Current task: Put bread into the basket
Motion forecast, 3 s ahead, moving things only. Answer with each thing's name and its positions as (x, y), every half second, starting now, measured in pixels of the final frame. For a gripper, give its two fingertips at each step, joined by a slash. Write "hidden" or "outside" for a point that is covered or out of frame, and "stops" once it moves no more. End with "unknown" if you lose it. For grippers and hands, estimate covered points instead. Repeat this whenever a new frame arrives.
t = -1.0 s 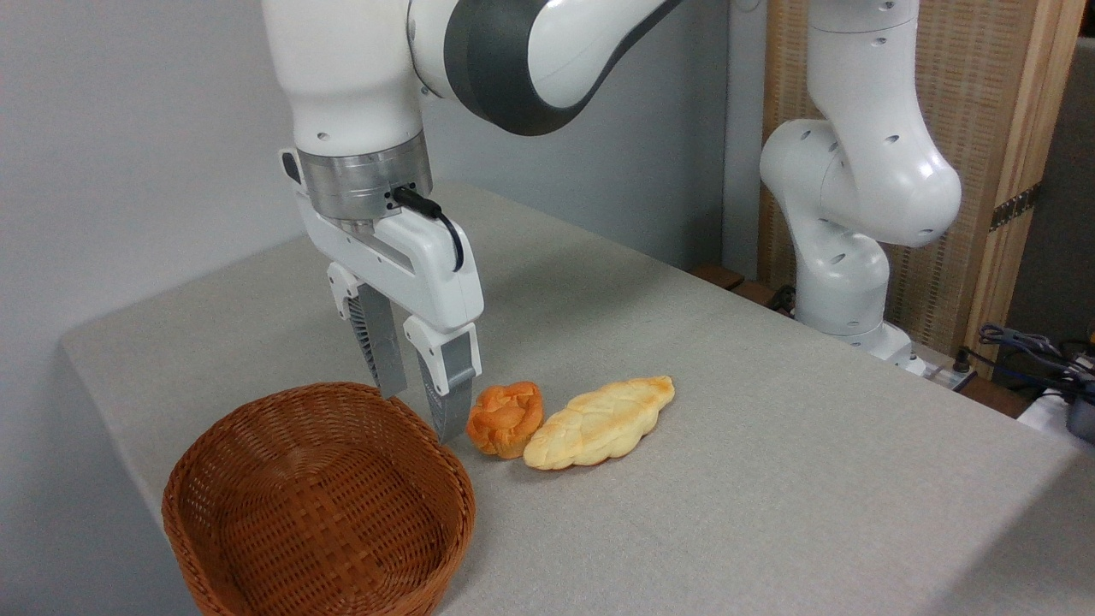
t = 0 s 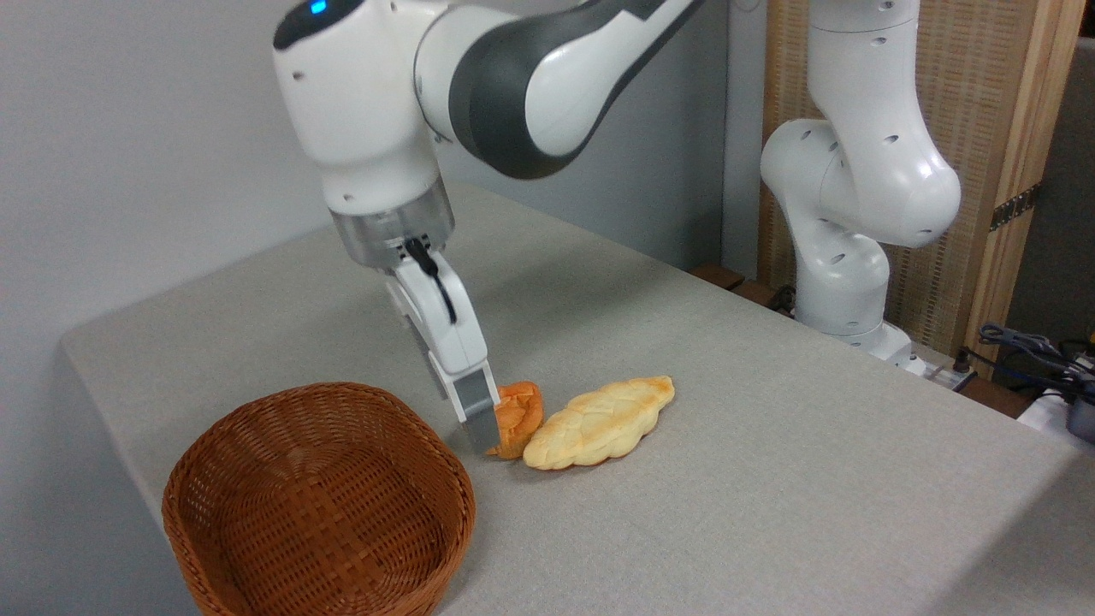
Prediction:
round orange bread roll: (505, 419) (505, 419) (505, 417) (506, 416) (491, 386) (425, 366) (369, 412)
robot gripper: (486, 450)/(462, 399) (494, 433)/(490, 375) (501, 427)/(501, 378) (504, 422)/(505, 388) (490, 385)/(493, 360) (430, 362)/(425, 341) (380, 408)/(365, 385)

